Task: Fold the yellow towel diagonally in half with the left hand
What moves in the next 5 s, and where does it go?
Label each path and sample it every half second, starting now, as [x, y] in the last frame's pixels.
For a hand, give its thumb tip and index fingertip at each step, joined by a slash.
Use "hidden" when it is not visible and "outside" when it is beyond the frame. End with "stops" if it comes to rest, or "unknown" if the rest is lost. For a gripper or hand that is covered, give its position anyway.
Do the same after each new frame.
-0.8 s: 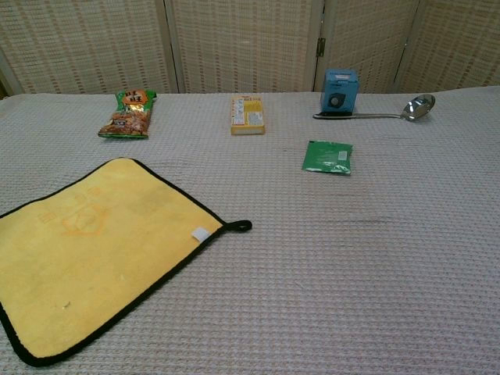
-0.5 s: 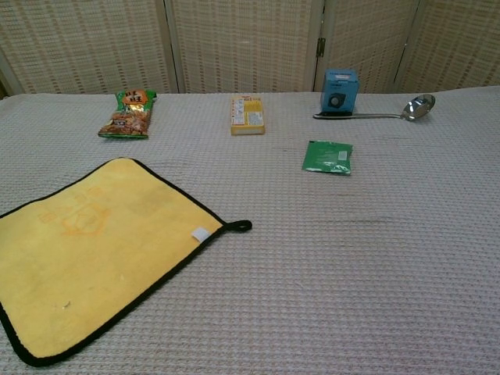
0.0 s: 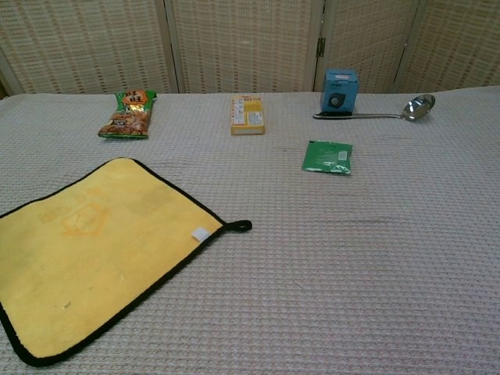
yellow towel with black trim: [90, 250] [90, 250] [90, 250] [90, 250] [90, 250] [90, 250] [90, 250] [90, 250] [90, 250] [89, 254] [87, 264]
left robot hand: outside [54, 154]/[65, 141] [80, 156]/[90, 142] [106, 158]/[116, 144] [110, 156]/[118, 148] [112, 160]/[120, 154] [114, 163]/[118, 158] [114, 161]/[115, 158] [110, 172]/[112, 168] [87, 194]/[89, 188] [61, 234]/[65, 227]

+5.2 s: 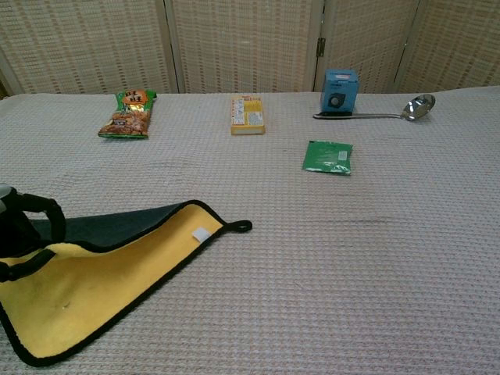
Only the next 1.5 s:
left robot hand: [54, 252]/[58, 245] [38, 288]/[43, 279] [38, 305]/[78, 249] [0, 238]/[32, 185]

